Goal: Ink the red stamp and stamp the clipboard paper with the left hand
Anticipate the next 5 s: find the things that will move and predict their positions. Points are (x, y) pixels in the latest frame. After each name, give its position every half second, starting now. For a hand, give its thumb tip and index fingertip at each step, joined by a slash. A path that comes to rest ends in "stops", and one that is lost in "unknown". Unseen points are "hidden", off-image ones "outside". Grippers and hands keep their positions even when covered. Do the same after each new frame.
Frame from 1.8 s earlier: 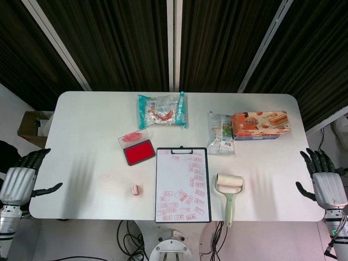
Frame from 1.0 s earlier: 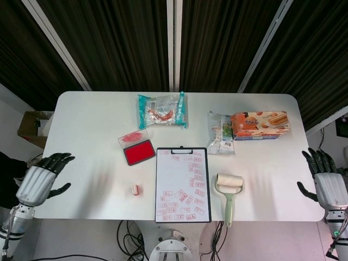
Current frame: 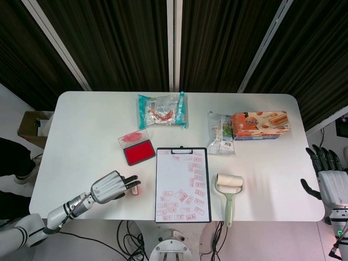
small red and white stamp: (135, 190) (135, 190) (135, 190) (135, 190) (136, 190) (136, 190) (134, 178) (128, 155) (133, 152) (137, 150) (137, 150)
left robot hand: (125, 194)/(140, 182) (131, 193)/(144, 187) (134, 193)/(145, 188) (134, 193)/(144, 188) (135, 193)/(144, 188) (135, 193)/(142, 187) (133, 181)/(136, 174) (130, 158)/(129, 150) (135, 155)/(134, 147) (138, 153)/(138, 145) (139, 153)/(138, 145)

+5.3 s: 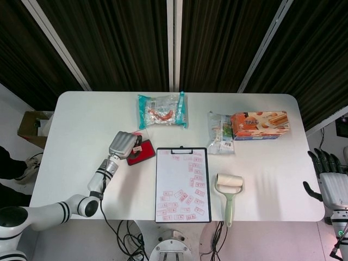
small red and white stamp: (138, 149) (156, 158) (168, 160) (171, 160) (168, 155) (166, 156) (165, 156) stops
left robot hand: (139, 152)/(138, 145) (157, 161)/(156, 154) (169, 163)/(170, 157) (172, 162)/(173, 156) (168, 157)/(170, 151) (167, 158)/(169, 152) (166, 158)/(168, 152) (166, 159)/(168, 152) (166, 159)/(168, 153) (166, 159)/(168, 152) (163, 159)/(165, 152)

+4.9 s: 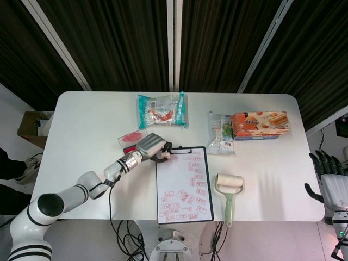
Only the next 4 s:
small red and white stamp: (165, 156) (150, 158) (121, 172) (113, 173) (111, 175) (112, 174) (112, 175) stops
left robot hand: (166, 159)/(168, 152) (152, 161)/(152, 154) (122, 176)/(121, 169) (115, 177)/(114, 170) (113, 178)/(113, 171) (112, 176)/(117, 169) (113, 177)/(118, 169) (114, 178)/(120, 168) (113, 174)/(119, 161)

